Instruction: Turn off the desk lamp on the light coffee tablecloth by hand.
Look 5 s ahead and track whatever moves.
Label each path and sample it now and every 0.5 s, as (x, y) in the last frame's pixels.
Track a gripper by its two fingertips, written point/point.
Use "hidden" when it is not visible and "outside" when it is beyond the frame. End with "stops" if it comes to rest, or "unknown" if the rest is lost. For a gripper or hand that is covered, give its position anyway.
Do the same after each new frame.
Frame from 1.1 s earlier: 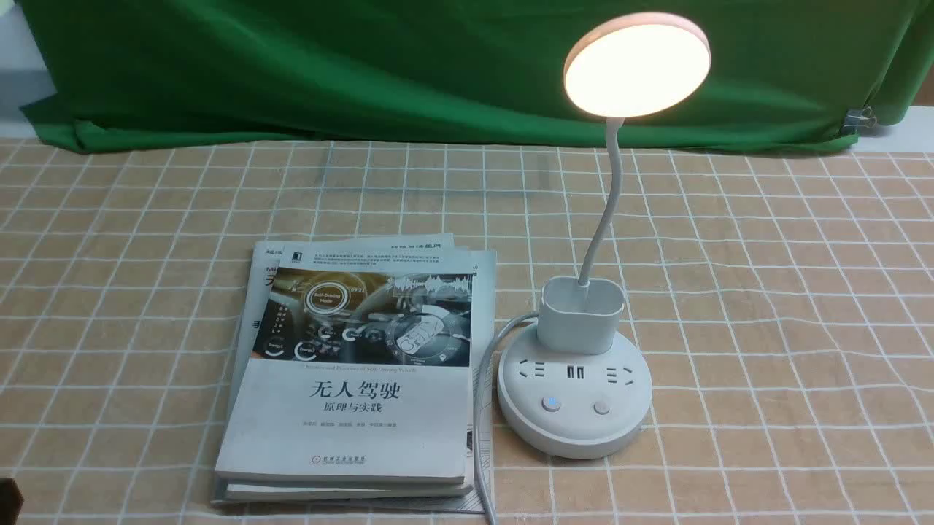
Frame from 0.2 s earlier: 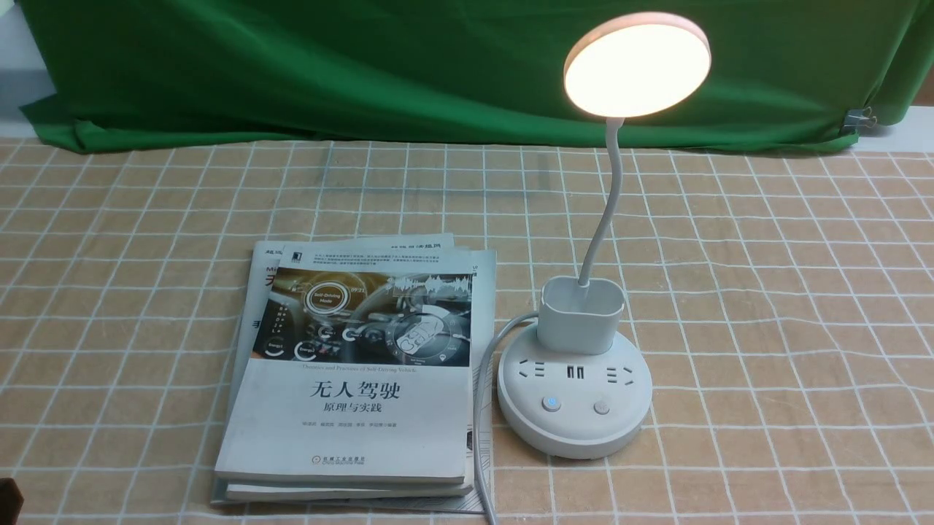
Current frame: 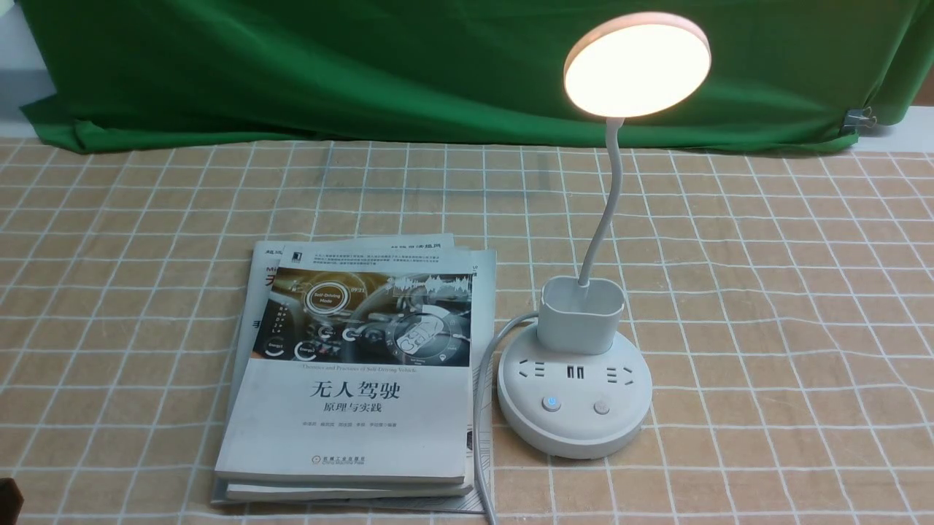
robot's right gripper: outside outside outside outside (669, 392)/(673, 391) (606, 393)/(610, 391) (603, 403)/(606, 401) (602, 369)/(605, 367) (597, 389)/(600, 388) (603, 370)/(606, 368) (603, 403)/(606, 402)

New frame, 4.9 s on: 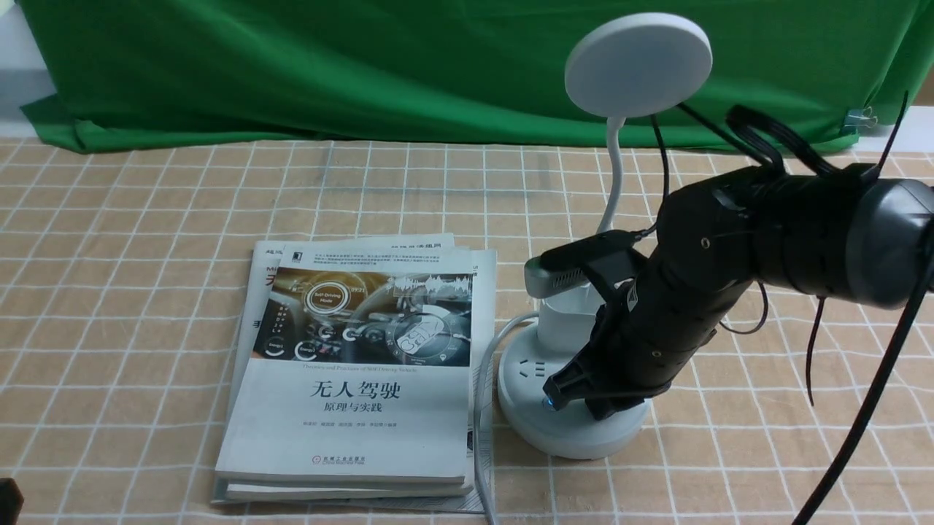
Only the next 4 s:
robot's right gripper: (602, 404)/(606, 402) (637, 368)/(641, 367) (791, 479)/(797, 476) (896, 402)/(901, 400) outside outside outside outside outside

